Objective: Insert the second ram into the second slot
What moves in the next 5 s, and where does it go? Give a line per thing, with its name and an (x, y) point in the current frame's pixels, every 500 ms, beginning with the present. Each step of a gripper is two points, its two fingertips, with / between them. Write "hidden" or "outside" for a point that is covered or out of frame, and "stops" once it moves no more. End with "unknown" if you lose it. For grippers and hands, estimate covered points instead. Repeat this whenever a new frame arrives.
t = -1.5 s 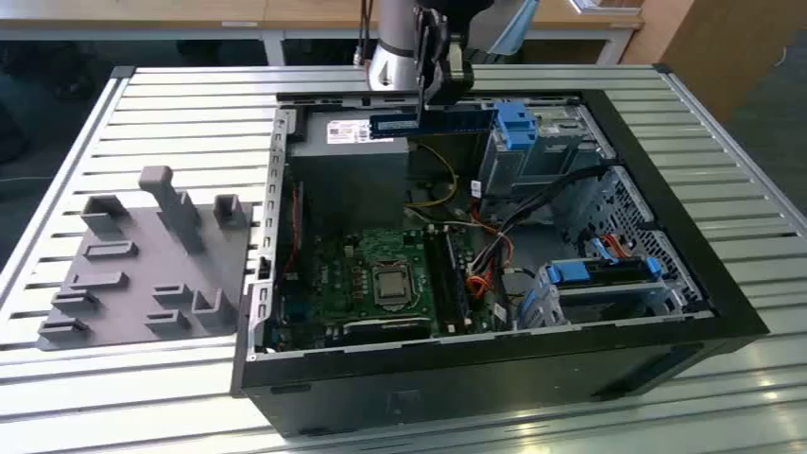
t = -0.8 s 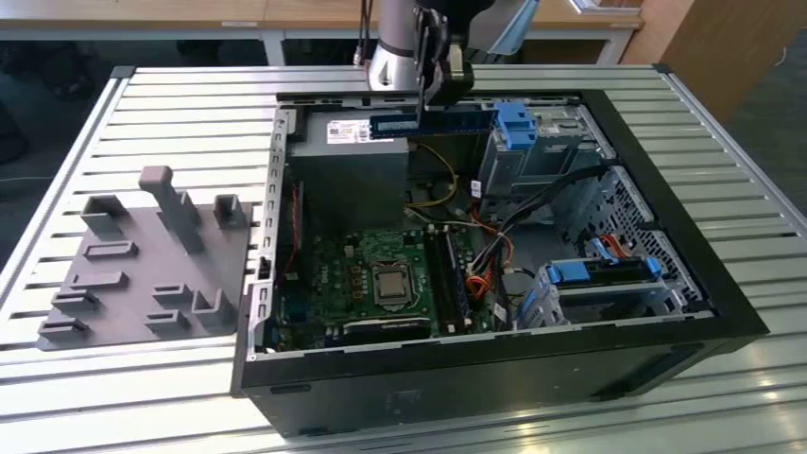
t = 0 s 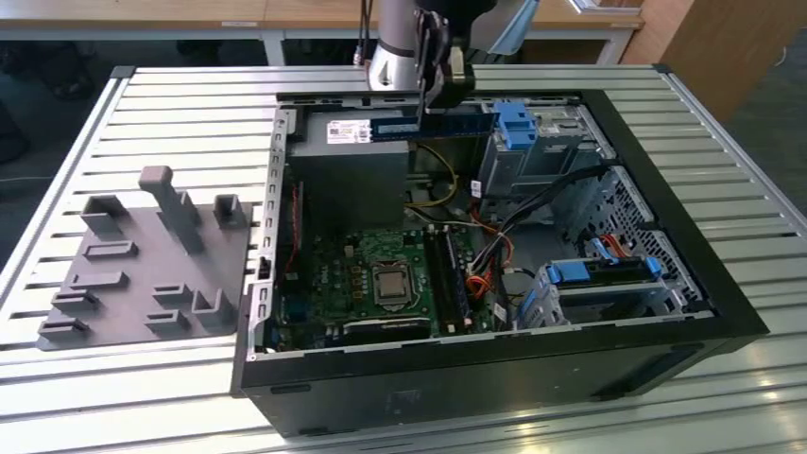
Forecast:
blue RAM stick: (432, 126) (433, 130) (434, 133) (435, 137) (436, 143) (435, 147) (434, 150) (433, 152) (433, 157) (434, 161) (434, 166)
gripper: (425, 138)/(426, 141) (426, 142)/(427, 144) (427, 146)/(428, 149) (429, 151)/(429, 154) (429, 156)/(430, 159) (428, 160)/(428, 163) (427, 162)/(427, 165) (427, 164)/(426, 167) (426, 167)/(425, 169) (425, 169)/(424, 172) (426, 175)/(425, 177)

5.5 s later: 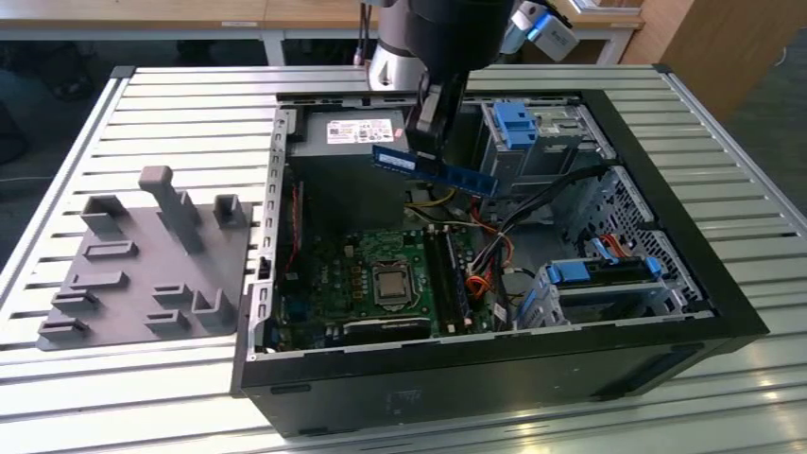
blue RAM stick: (435, 172) (436, 176) (436, 180) (436, 183) (435, 185) (435, 188) (434, 191) (433, 193) (432, 196) (431, 199) (431, 202)
gripper: (428, 183)/(427, 185) (429, 188)/(428, 191) (429, 191)/(427, 193) (428, 193)/(427, 196) (428, 195)/(426, 197) (428, 197)/(426, 199) (428, 199)/(426, 201) (428, 201)/(425, 203) stops

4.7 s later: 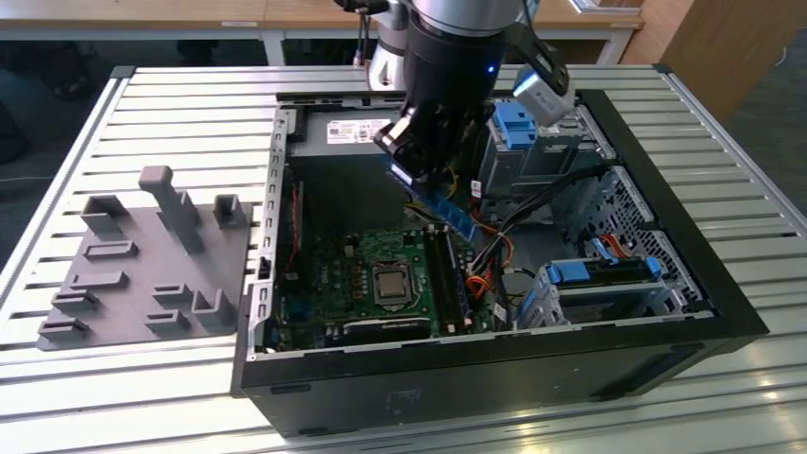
blue RAM stick: (431, 201) (430, 204) (430, 206) (430, 209) (429, 212) (429, 215) (428, 219) (427, 221) (426, 224) stops
gripper: (428, 206)/(425, 208) (427, 208)/(424, 209) (427, 209)/(424, 210) (427, 211)/(424, 212) (427, 213)/(423, 214) (426, 215)/(423, 216) (426, 217)/(423, 218) (426, 219)/(422, 220) stops

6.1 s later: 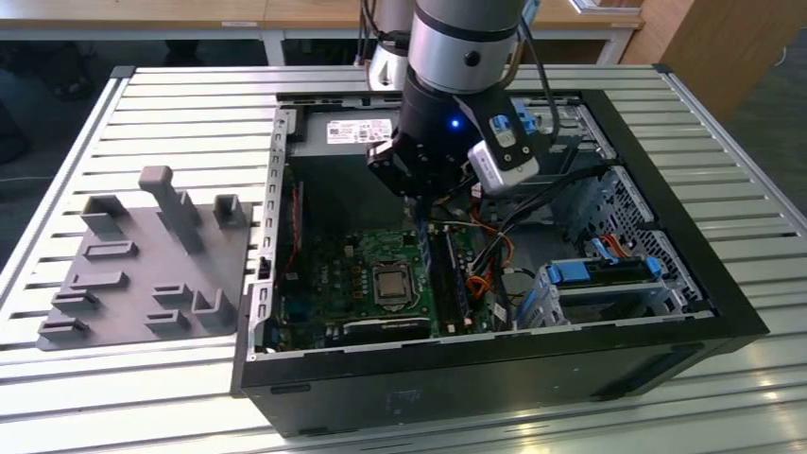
blue RAM stick: (421, 230) (423, 233) (424, 236) (424, 237) (425, 240) (427, 244) (429, 247) (430, 251) (432, 255) (433, 258) (434, 262)
gripper: (425, 230)/(422, 230) (426, 234)/(422, 235) (426, 236)/(423, 236) (426, 237)/(423, 237) (426, 240)/(423, 240) (428, 242)/(425, 242) (433, 245)/(429, 246) (435, 249)/(432, 249) (436, 252)/(433, 253) stops

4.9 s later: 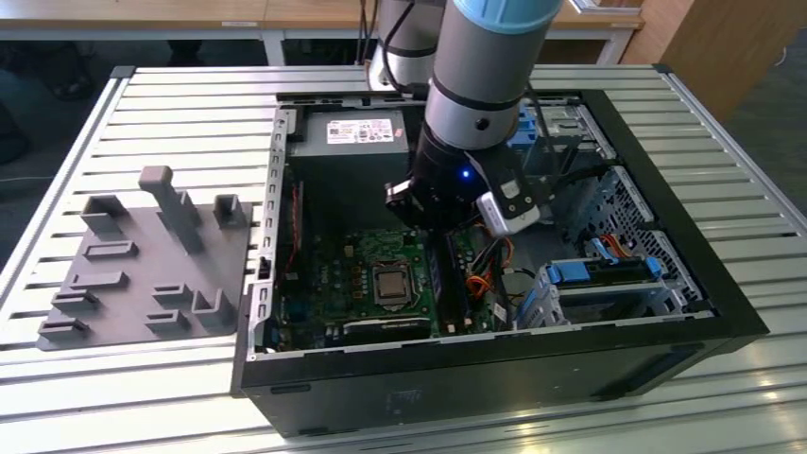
blue RAM stick: (434, 261) (435, 263) (435, 266) (436, 268) (436, 270) (437, 271) (440, 272) stops
gripper: (438, 257)/(435, 258) (440, 259)/(437, 259) (440, 261)/(437, 261) (440, 263)/(437, 263) (440, 266)/(437, 266) (443, 268)/(440, 268) stops

